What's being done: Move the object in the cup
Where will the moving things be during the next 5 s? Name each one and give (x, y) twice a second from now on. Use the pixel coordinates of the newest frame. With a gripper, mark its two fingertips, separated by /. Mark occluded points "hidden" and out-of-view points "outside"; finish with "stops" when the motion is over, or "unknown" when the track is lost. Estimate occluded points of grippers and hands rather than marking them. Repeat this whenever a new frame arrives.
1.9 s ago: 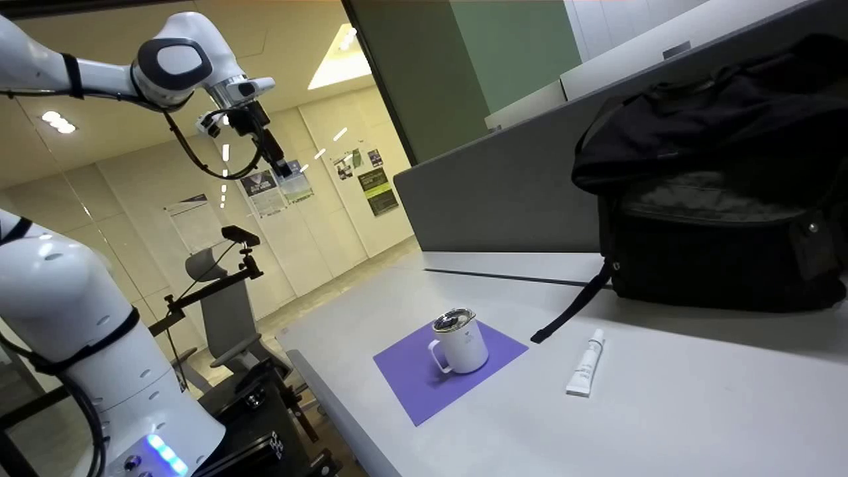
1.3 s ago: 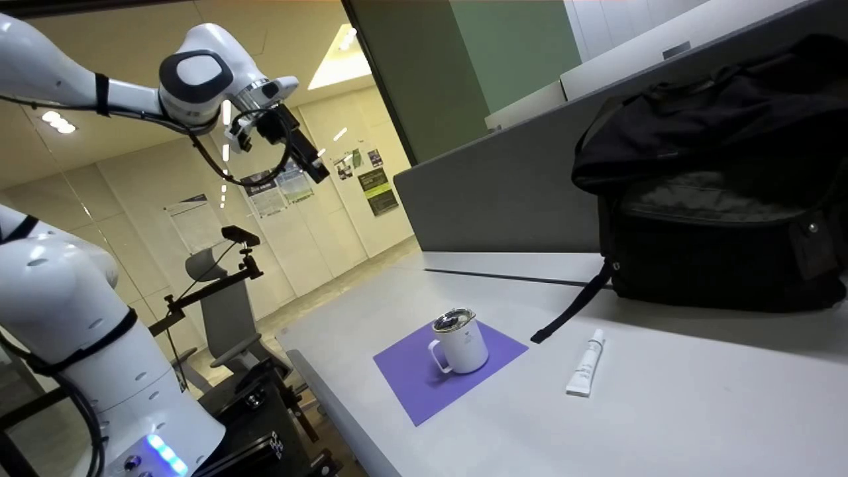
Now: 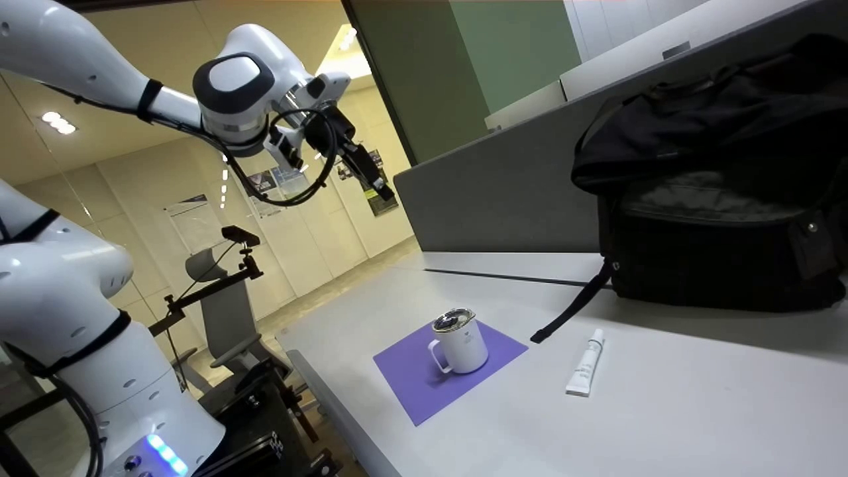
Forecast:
gripper: (392, 197)/(392, 197) (392, 197)/(392, 197) (392, 197)/(392, 197) (397, 224)/(397, 224) (414, 261)/(413, 261) (423, 285)/(423, 285) (441, 297)/(441, 297) (448, 302)/(448, 302) (448, 302)/(448, 302) (448, 307)/(448, 307) (456, 305)/(455, 306)

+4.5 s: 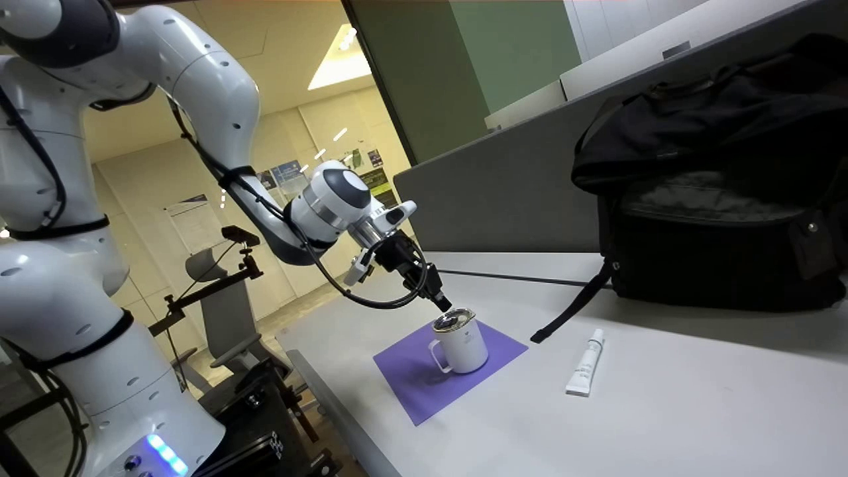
gripper: (448, 307)/(448, 307) (455, 305)/(455, 305) (458, 312)/(458, 312) (458, 318)/(457, 318) (457, 318)/(457, 318) (457, 318)/(456, 318) (452, 318)/(451, 318) (453, 301)/(452, 301) (447, 273)/(447, 273) (443, 266)/(435, 268) (441, 262)/(421, 267)

